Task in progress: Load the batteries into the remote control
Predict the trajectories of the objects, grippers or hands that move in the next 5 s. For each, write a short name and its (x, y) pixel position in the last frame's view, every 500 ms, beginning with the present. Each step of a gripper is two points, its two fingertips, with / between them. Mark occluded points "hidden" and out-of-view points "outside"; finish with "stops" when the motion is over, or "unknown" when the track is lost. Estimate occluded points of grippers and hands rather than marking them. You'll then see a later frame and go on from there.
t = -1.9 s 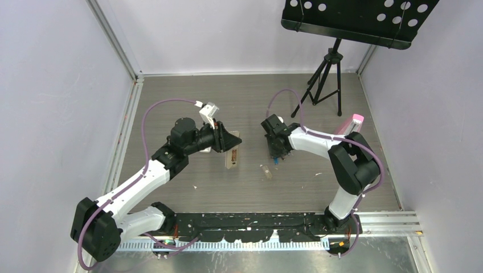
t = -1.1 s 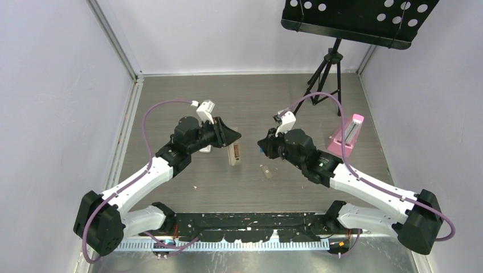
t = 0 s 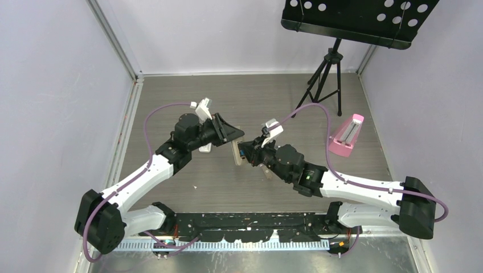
beige remote control: (238, 147) (238, 148) (238, 148) (238, 146) (239, 143) (239, 139) (241, 137) (243, 136) (243, 134) (242, 137) (240, 142)
blue battery: (242, 153) (242, 151) (242, 146) (242, 146) (242, 144) hidden hidden (246, 139) (246, 140) (245, 141) (243, 146)
robot's left gripper: (241, 134)/(243, 132) (241, 134)/(244, 133) (241, 134)/(243, 132) (239, 132)/(242, 131) (239, 129)/(242, 128) (240, 127)/(242, 125) (241, 123)/(244, 121) (243, 122)/(245, 121) (243, 122)/(245, 120) (243, 124)/(245, 122) (243, 128)/(245, 128)
robot's right gripper: (240, 144)/(242, 143) (240, 145)/(242, 143) (239, 149)/(247, 145) (244, 144)/(260, 144) (248, 142)/(254, 155) (240, 136)/(242, 150) (242, 130)/(241, 144) (242, 127)/(241, 140) (242, 129)/(241, 138) (245, 129)/(243, 142) (249, 139)/(258, 143)

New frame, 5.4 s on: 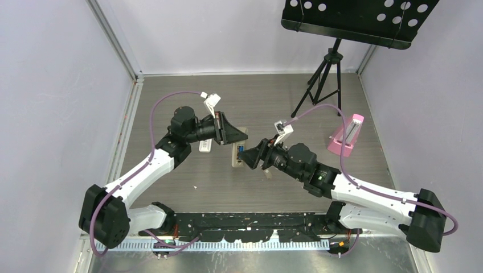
beige remote control: (239, 147) (238, 149) (238, 149) (234, 151) (232, 152) stops
blue battery: (241, 152) (239, 155) (239, 155) (236, 156) stops
robot's left gripper: (245, 135)/(247, 135) (245, 137)/(247, 138) (244, 137)/(246, 139) (240, 138)/(242, 139) (237, 140)/(239, 141) (236, 139)/(239, 140) (236, 140)/(239, 141) (235, 140)/(238, 141) (235, 137)/(237, 138) stops
robot's right gripper: (239, 153)/(249, 149) (237, 154)/(246, 150) (239, 154)/(245, 151) (251, 151)/(264, 146) (280, 153)/(295, 154) (281, 153)/(289, 152) (283, 146)/(291, 146) (276, 145)/(285, 143) (272, 149)/(279, 144) (274, 145)/(276, 145) (269, 139)/(270, 139)

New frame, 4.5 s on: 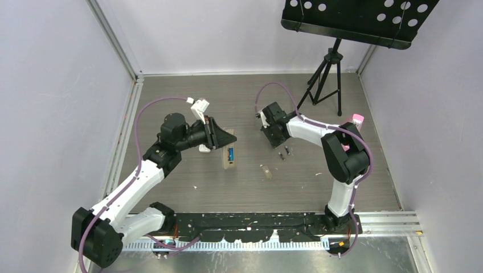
beige remote control: (229, 149) (229, 149) (233, 149) (234, 148) (233, 148) (234, 145) (234, 137) (233, 126) stops
blue battery: (231, 154) (233, 154) (237, 151) (238, 150) (237, 149) hidden (237, 137) (235, 125) stops
dark battery: hidden hidden hidden (236, 151) (235, 149) hidden (235, 139) (233, 127) stops
robot's left gripper: (233, 136)/(236, 137) (232, 137)/(235, 136) (235, 135)/(237, 133) (235, 134)/(237, 132) (236, 134)/(237, 133) (236, 133)/(237, 130) (231, 123)/(229, 119) (230, 114)/(228, 111) stops
robot's right gripper: (274, 145)/(275, 145) (267, 136)/(268, 136) (240, 152)/(241, 152) (237, 153)/(239, 152) (235, 153)/(240, 151) (231, 148)/(241, 145) (247, 131)/(257, 132) (238, 129)/(246, 134) (239, 129)/(243, 132) stops

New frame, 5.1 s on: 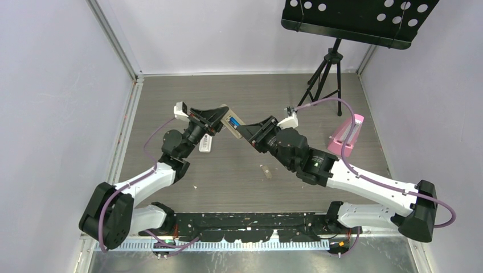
beige remote control: (232, 122) (231, 122) (230, 124) (234, 135) (238, 145) (237, 146) (237, 149) (240, 156) (244, 162) stops
blue battery: (235, 122) (233, 123) (233, 126) (237, 138) (241, 149) (240, 150) (240, 153) (243, 158) (247, 163) (246, 165) (244, 167)
dark battery: (233, 124) (232, 124) (231, 128) (235, 139) (239, 150) (238, 151) (238, 154) (242, 159) (246, 164) (245, 166) (242, 168)
robot's left gripper: (230, 110)/(229, 108) (227, 113)/(227, 110) (227, 113)/(227, 111) (232, 120)/(234, 119) (242, 132)/(243, 133) (242, 133)/(243, 134) (237, 137)/(240, 137) (238, 148)/(241, 147) (244, 151)/(247, 149) (236, 155)/(245, 150) (221, 160)/(235, 153)
robot's right gripper: (240, 127)/(243, 130) (240, 130)/(245, 134) (242, 132)/(249, 133) (244, 139)/(255, 140) (242, 150)/(250, 148) (241, 151)/(250, 148) (259, 148)/(272, 147) (261, 172)/(275, 169) (266, 178)/(275, 175) (266, 176)/(271, 175) (269, 175)/(270, 174)

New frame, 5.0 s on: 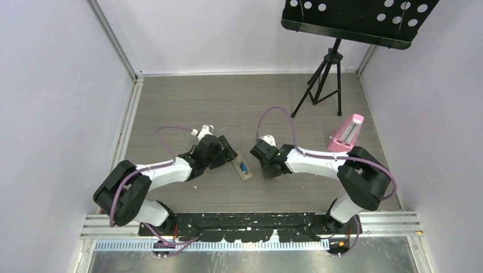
beige battery cover: hidden (274, 180) (274, 180) (274, 180) (272, 178) (270, 172) (263, 160) hidden (252, 139) (252, 127) (253, 126)
robot's left gripper: (223, 160)/(236, 153) (220, 157)/(235, 153) (224, 156)/(239, 153) (226, 154)/(239, 151) (226, 153)/(239, 149) (232, 152)/(244, 149) (249, 159)/(257, 157) (257, 155)/(258, 155) (254, 138)/(254, 138) (250, 127)/(250, 128) (251, 124)/(252, 129)
robot's right gripper: (269, 175)/(270, 174) (268, 173)/(272, 172) (280, 172)/(286, 171) (279, 175)/(284, 174) (279, 174)/(280, 174) (278, 168)/(278, 168) (267, 157)/(267, 157) (259, 153)/(270, 154) (263, 133)/(269, 141) (258, 119)/(261, 132) (253, 123)/(253, 124)

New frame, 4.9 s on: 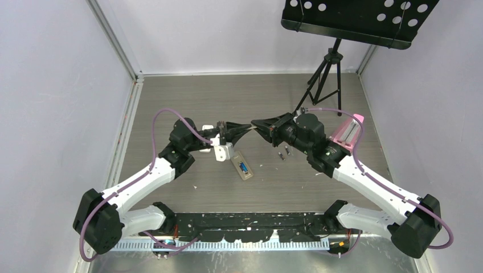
beige battery cover: (253, 127) (257, 123) (258, 122) (257, 122) (253, 130) (249, 142) (246, 145) (245, 147) (242, 151) (239, 176) (248, 180)
robot's left gripper: (251, 126)/(251, 128) (244, 117)/(250, 132) (245, 118)/(249, 119) (258, 120)/(258, 119) (249, 126)/(249, 126) (246, 142)/(246, 142) (245, 145)/(245, 145) (244, 146)/(244, 147) (235, 136)/(242, 141) (213, 145)/(225, 144) (213, 148)/(226, 146)
robot's right gripper: (252, 123)/(252, 125) (259, 118)/(259, 119) (261, 113)/(262, 114) (256, 113)/(256, 114) (252, 124)/(259, 130) (253, 145)/(258, 144) (249, 143)/(251, 143) (248, 146)/(249, 146) (249, 146)/(250, 146) (241, 178)/(242, 178) (250, 179)/(251, 179)

